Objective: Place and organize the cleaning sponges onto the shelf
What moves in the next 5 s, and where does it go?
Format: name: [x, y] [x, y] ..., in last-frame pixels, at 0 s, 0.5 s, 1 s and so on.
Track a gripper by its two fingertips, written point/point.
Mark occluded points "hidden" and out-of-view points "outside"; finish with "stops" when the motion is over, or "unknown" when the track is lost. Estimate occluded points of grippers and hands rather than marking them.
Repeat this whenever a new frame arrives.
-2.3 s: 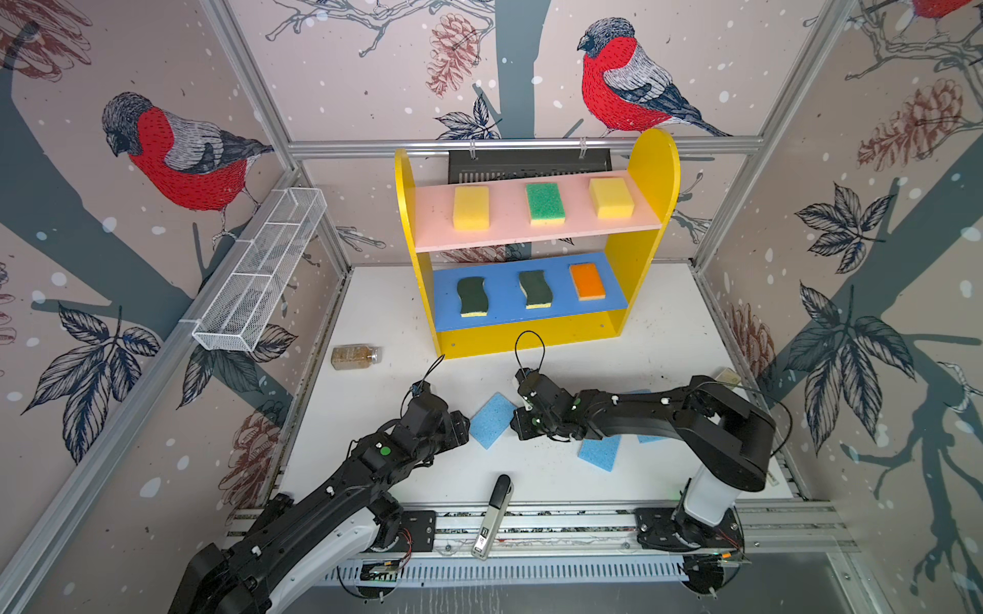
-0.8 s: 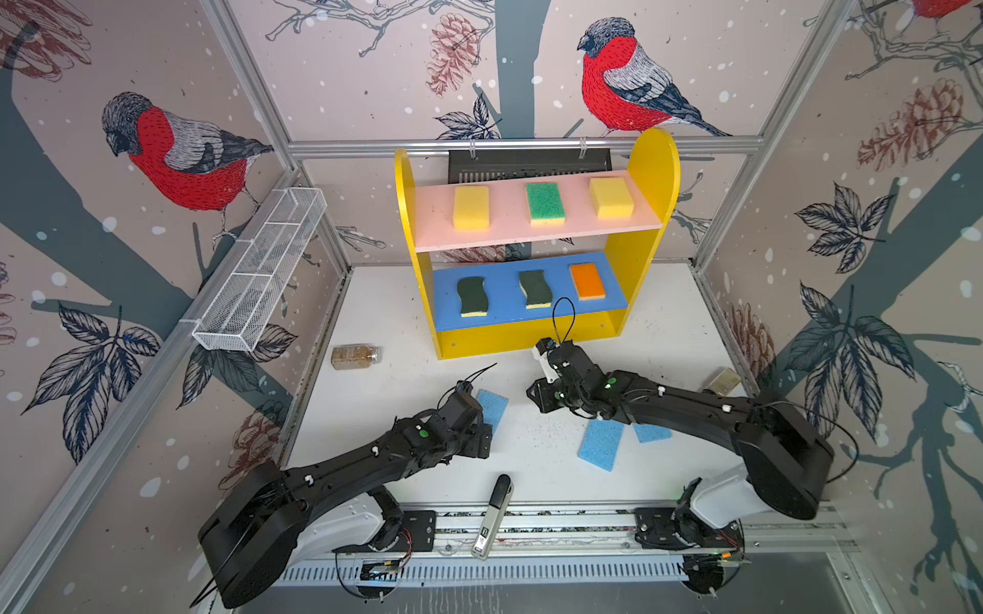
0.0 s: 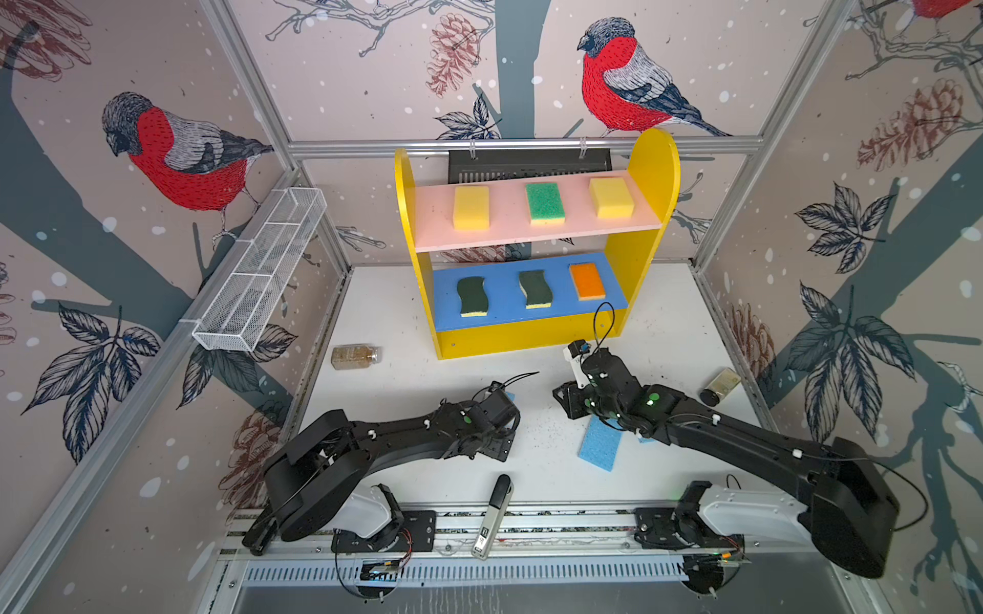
blue sponge: [495, 411] hidden hidden hidden [480, 368] [471, 352] [465, 344] hidden hidden hidden hidden
robot's left gripper: [473, 429]/[506, 443] [478, 425]/[511, 434] [476, 428]/[503, 434] [468, 418]/[495, 417] [463, 393]/[489, 389] [458, 375]/[483, 372] [454, 364]/[479, 362] [456, 356]/[480, 354] [459, 351]/[483, 349] stops
robot's right gripper: [554, 393]/[562, 391] [563, 391]/[572, 389] [566, 392]/[576, 390] [570, 393]/[580, 391] [573, 394]/[584, 391] [570, 389]/[581, 387] [565, 387]/[576, 385] stops

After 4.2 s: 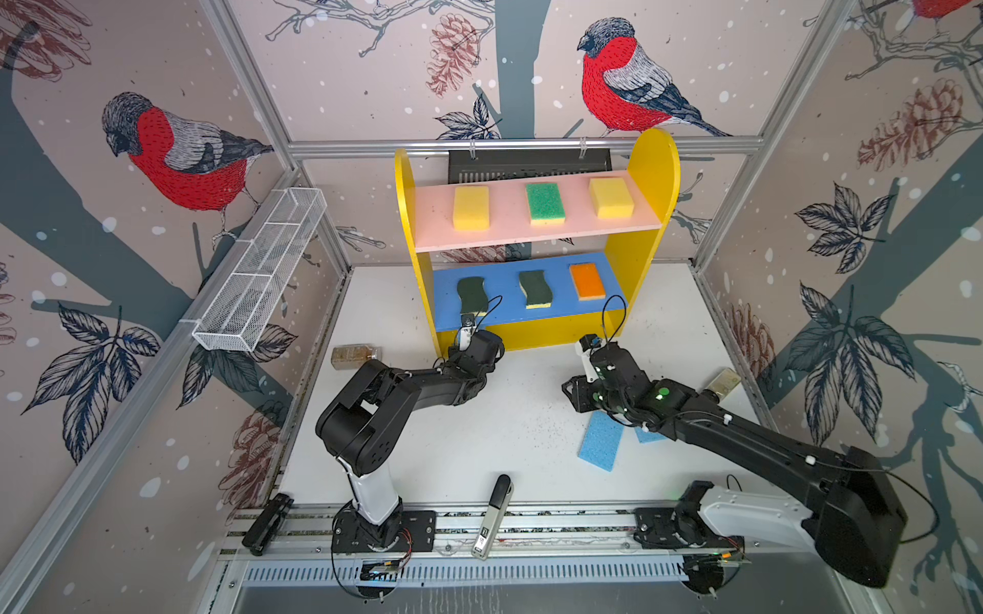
robot's left gripper: [459, 349]/[483, 347] [458, 345]/[482, 342] [456, 347]/[481, 343] [452, 351]/[479, 345] [453, 352]/[481, 347] [451, 355]/[481, 351] [449, 377]/[476, 373] [451, 395]/[473, 392] [453, 396]/[472, 392] [461, 388]/[470, 386] [464, 389]/[470, 387]

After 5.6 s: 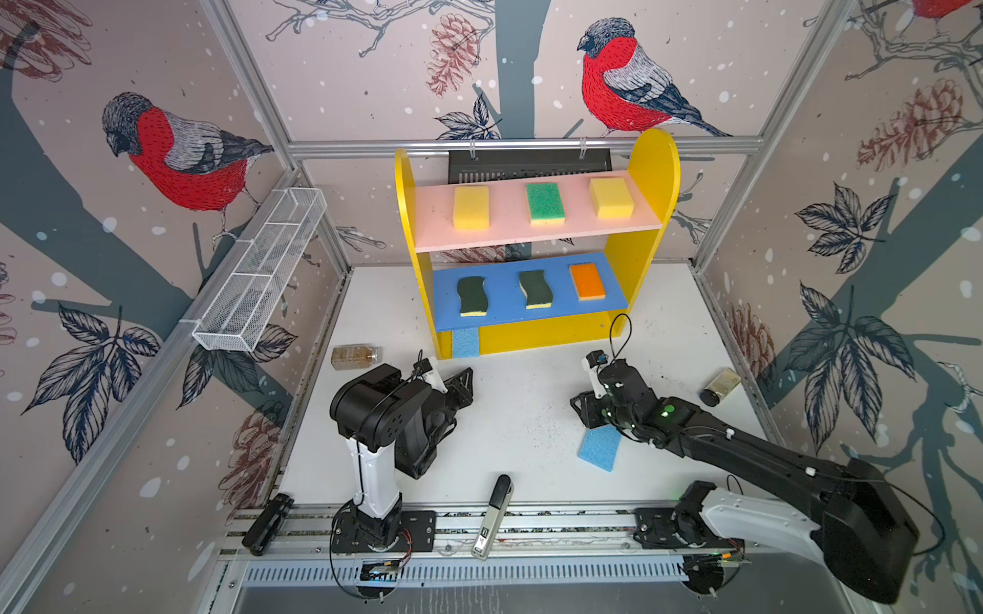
robot's left gripper: [465, 373]/[471, 370] [468, 363]/[473, 360] [468, 364]/[472, 361] [469, 356]/[473, 354] [470, 352]/[473, 350] [470, 351]/[473, 349] [471, 357]/[474, 355] [474, 352]/[476, 350] stops

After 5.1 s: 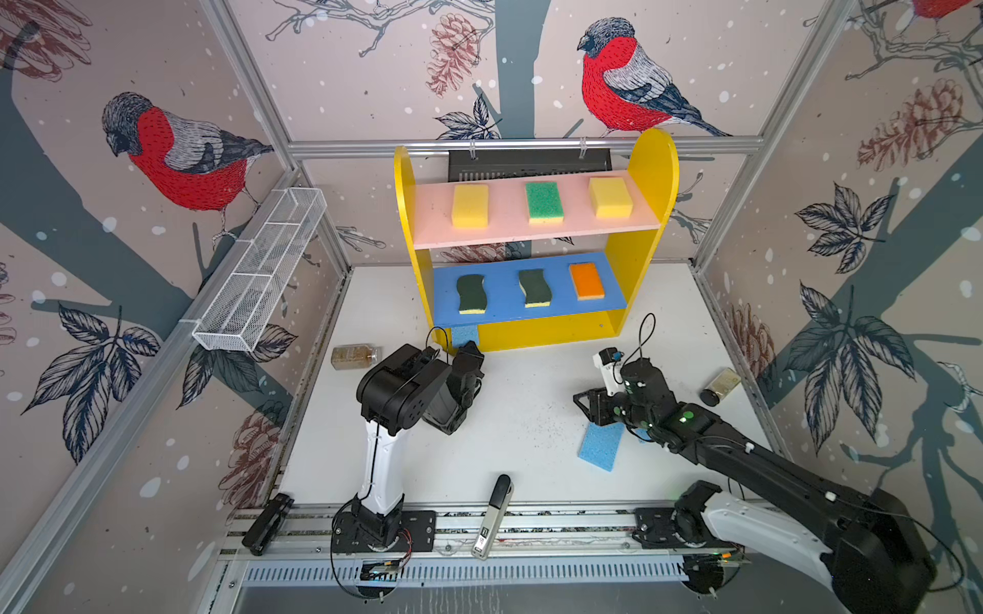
robot's left gripper: [472, 345]/[473, 342] [472, 343]/[473, 340] [471, 343]/[473, 339] [467, 346]/[469, 342] [459, 357]/[461, 352] [450, 350]/[453, 344] [426, 367]/[439, 356] [422, 367]/[447, 357] [422, 372]/[449, 363] [419, 373]/[447, 365] [413, 378]/[441, 369]
robot's right gripper: [574, 398]/[587, 396] [574, 398]/[587, 395] [574, 398]/[587, 395] [574, 398]/[587, 395] [573, 396]/[587, 394] [576, 393]/[595, 391] [576, 398]/[604, 399] [580, 409]/[616, 417] [583, 429]/[623, 442] [591, 439]/[630, 455] [582, 443]/[621, 457]

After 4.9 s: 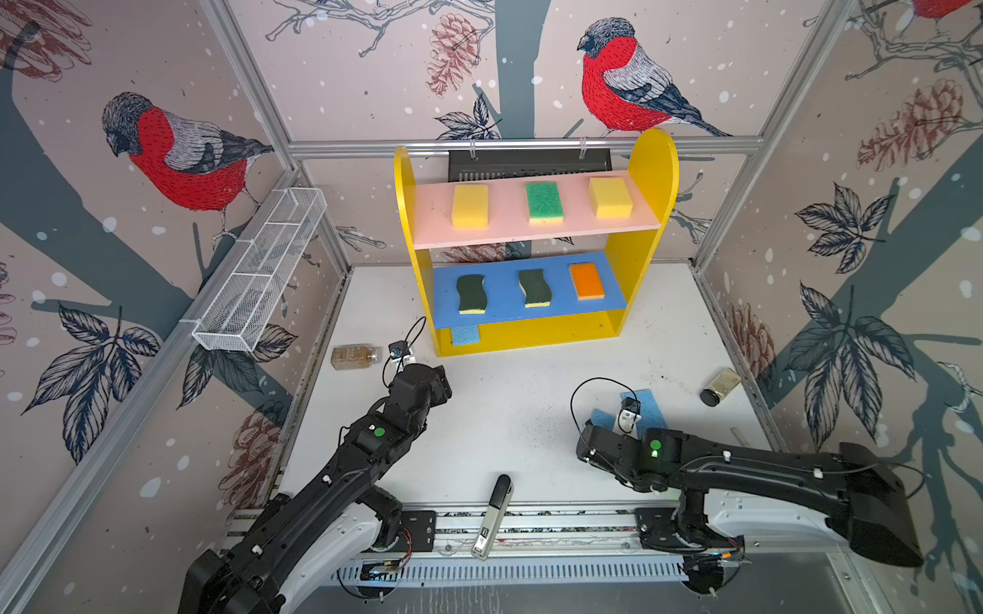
blue sponge: [601, 437] [601, 437] [601, 437] [601, 437] [601, 437] [601, 437] [599, 435] [577, 420] [554, 385] [546, 365] [540, 350]
robot's right gripper: [584, 442]/[623, 457] [577, 449]/[615, 461] [579, 455]/[617, 465] [581, 452]/[620, 462] [580, 450]/[619, 462] [583, 447]/[619, 459] [587, 447]/[615, 455] [568, 443]/[594, 442] [546, 407]/[570, 400] [540, 383]/[563, 375] [536, 370]/[558, 363]

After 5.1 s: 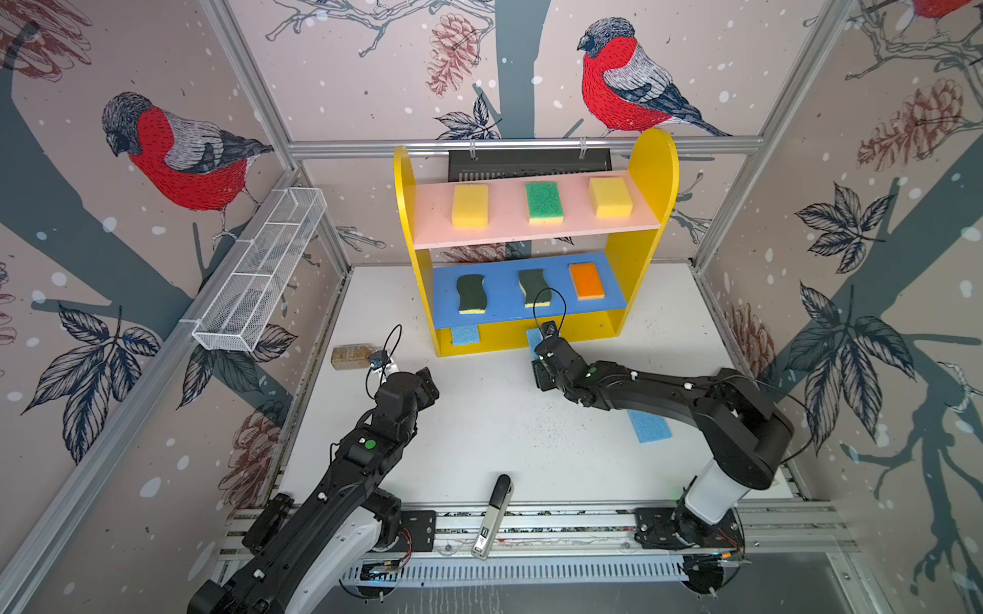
blue sponge: [539, 347] [533, 338] [533, 332] [533, 329] [533, 327] stops
robot's right gripper: [536, 366]/[558, 359] [528, 356]/[550, 350] [528, 349]/[551, 344] [528, 345]/[551, 341] [527, 343]/[550, 339] [524, 341]/[548, 337] [522, 337]/[547, 333] [521, 334]/[547, 330] [521, 332]/[548, 329] stops

